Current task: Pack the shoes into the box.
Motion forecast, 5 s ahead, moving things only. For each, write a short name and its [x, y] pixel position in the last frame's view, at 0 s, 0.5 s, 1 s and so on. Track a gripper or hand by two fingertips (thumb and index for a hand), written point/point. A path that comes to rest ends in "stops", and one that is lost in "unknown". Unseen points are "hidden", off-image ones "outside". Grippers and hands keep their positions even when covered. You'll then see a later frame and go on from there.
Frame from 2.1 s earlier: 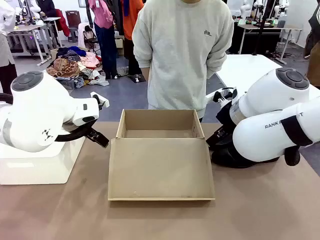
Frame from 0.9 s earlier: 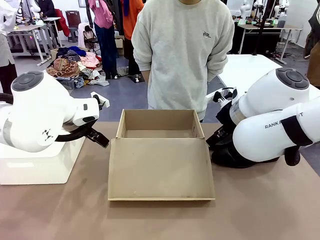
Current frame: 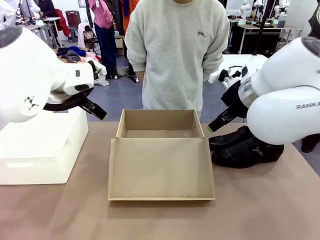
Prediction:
white tissue paper: [34, 132] [34, 132] [34, 132] [34, 132] [34, 132] [33, 131] [40, 88] [76, 54] [123, 74] [156, 109] [156, 127]
hand on the left: outside outside outside [133, 112]/[128, 117] [81, 114]/[70, 116] [33, 118]/[19, 115] outside outside outside [144, 75]/[145, 80] [169, 88]/[166, 96]
hand on the right: outside outside outside outside outside [194, 114]/[199, 119] [160, 93]/[158, 102] [122, 73]/[119, 84] [146, 93]/[149, 101] [190, 127]/[199, 131] [190, 134]/[201, 136]
robot's left gripper: [105, 118]/[87, 108] [102, 108]/[85, 95] [103, 99]/[90, 84] [93, 93]/[82, 77] [87, 90]/[76, 75] [83, 90]/[72, 75] stops
robot's right gripper: [227, 117]/[210, 128] [230, 105]/[214, 118] [232, 96]/[221, 110] [235, 93]/[227, 107] [235, 85]/[227, 99] [235, 84]/[227, 99] [235, 84]/[227, 99] [248, 80]/[244, 97] [262, 78]/[265, 95] [268, 88]/[274, 104] [269, 99]/[275, 113]

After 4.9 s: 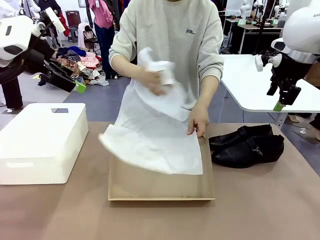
white tissue paper: [154, 125] [164, 135] [164, 142] [163, 144] [162, 147] [163, 147] [163, 147] [163, 148] [163, 150] stops
hand on the left: [169, 87]/[165, 94] [169, 93]/[168, 101] [151, 131]/[146, 145] [168, 146]/[162, 164] [186, 155]/[182, 174] [165, 170]/[151, 188] [154, 140]/[144, 161] [150, 126]/[144, 144] [147, 107]/[149, 115] [149, 98]/[149, 106] [150, 90]/[148, 96]
hand on the right: [188, 134]/[199, 136] [197, 134]/[206, 136] [161, 115]/[162, 121] [165, 122]/[168, 128] [182, 134]/[187, 140] [174, 131]/[178, 137] [145, 132]/[147, 139] [155, 125]/[158, 132] [177, 111]/[181, 117] [186, 106]/[191, 111] [196, 101]/[201, 105]
robot's right gripper: [270, 97]/[275, 111] [267, 107]/[273, 119] [266, 106]/[272, 118] [264, 106]/[269, 119] [262, 109]/[267, 120] [259, 113]/[264, 124] [255, 118]/[260, 129] [254, 120]/[259, 131] [253, 121]/[258, 132] [252, 125]/[256, 135] [253, 130]/[254, 135]

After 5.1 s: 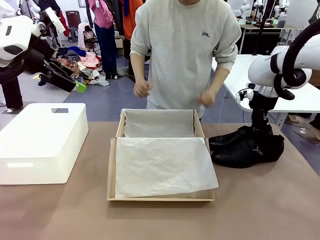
black leather shoe: [242, 138] [242, 137] [243, 125] [243, 112] [235, 103] [218, 99] [213, 99] [204, 101] [187, 105] [179, 112] [171, 119]
hand on the left: [150, 89]/[148, 94] [142, 109]/[138, 114] outside outside outside outside outside outside outside outside outside
hand on the right: [198, 100]/[203, 104] [209, 121]/[213, 125] outside outside outside outside outside outside outside outside outside
robot's right gripper: [253, 131]/[254, 135] [254, 132]/[254, 133] [257, 124]/[257, 125] [262, 109]/[262, 109] [251, 95]/[251, 95] [232, 92]/[232, 93] [228, 92]/[228, 93] [223, 93]/[223, 94] [200, 99]/[200, 99] [187, 106]/[187, 107] [182, 110]/[182, 110]

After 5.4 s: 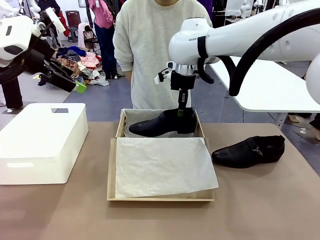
black leather shoe: [165, 124] [163, 129] [164, 133] [165, 136] [165, 136] [165, 136] [165, 136] [165, 136] [165, 135] [166, 132] [163, 131]
hand on the left: outside outside outside outside outside outside [135, 110]/[133, 116] [150, 107]/[146, 113] [161, 98]/[159, 104] [158, 97]/[153, 101] [156, 115]/[150, 119]
hand on the right: outside outside outside outside outside outside [200, 118]/[205, 122] [194, 102]/[195, 110] [178, 117]/[180, 122] [176, 128]/[175, 134] [171, 130]/[173, 135]
robot's right gripper: [181, 116]/[181, 117] [179, 123]/[179, 124] [178, 123]/[178, 126] [177, 112]/[176, 118] [179, 104]/[178, 113] [191, 93]/[190, 102] [218, 85]/[222, 96] [241, 91]/[246, 104] [244, 97]/[249, 110] [244, 97]/[249, 110] [255, 99]/[260, 112]

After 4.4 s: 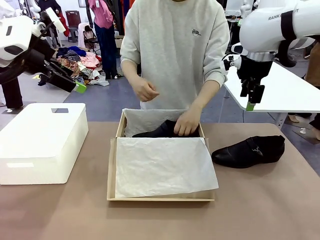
hand on the left: [159, 94]/[154, 97] [156, 112]/[151, 115] [154, 130]/[147, 134] [145, 121]/[139, 126] [137, 112]/[130, 119] [139, 111]/[132, 121] [148, 116]/[140, 128] [150, 122]/[143, 134] [151, 120]/[146, 132] [155, 104]/[151, 111] outside
hand on the right: [177, 127]/[175, 134] [172, 130]/[173, 135] [166, 132]/[171, 136] [173, 122]/[180, 127] [180, 112]/[189, 119] [179, 112]/[186, 120] [171, 119]/[176, 130] [168, 128]/[173, 137] [172, 123]/[175, 135] [195, 121]/[198, 129] outside
robot's right gripper: [244, 97]/[249, 110] [250, 98]/[256, 111] [266, 105]/[272, 118] [268, 115]/[275, 129] [266, 118]/[273, 131] [266, 118]/[273, 132] [264, 124]/[270, 137] [262, 128]/[269, 140] [259, 131]/[266, 143] [258, 137]/[264, 146] [260, 142]/[263, 145]

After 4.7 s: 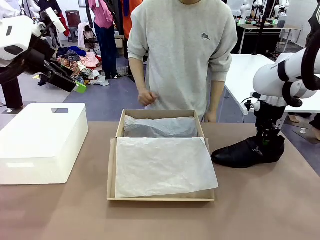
black leather shoe: [249, 152] [250, 148] [250, 145] [255, 128] [254, 113] [253, 114] [251, 111] [242, 98] [227, 95] [213, 96] [212, 97]
robot's right gripper: [259, 139]/[263, 146] [261, 143]/[262, 145] [265, 138]/[265, 139] [271, 126]/[271, 126] [271, 113]/[271, 113] [271, 114]/[270, 114] [269, 112]/[269, 113] [259, 100]/[258, 100] [239, 101]/[238, 101] [225, 100]/[224, 100] [226, 101]/[225, 101]

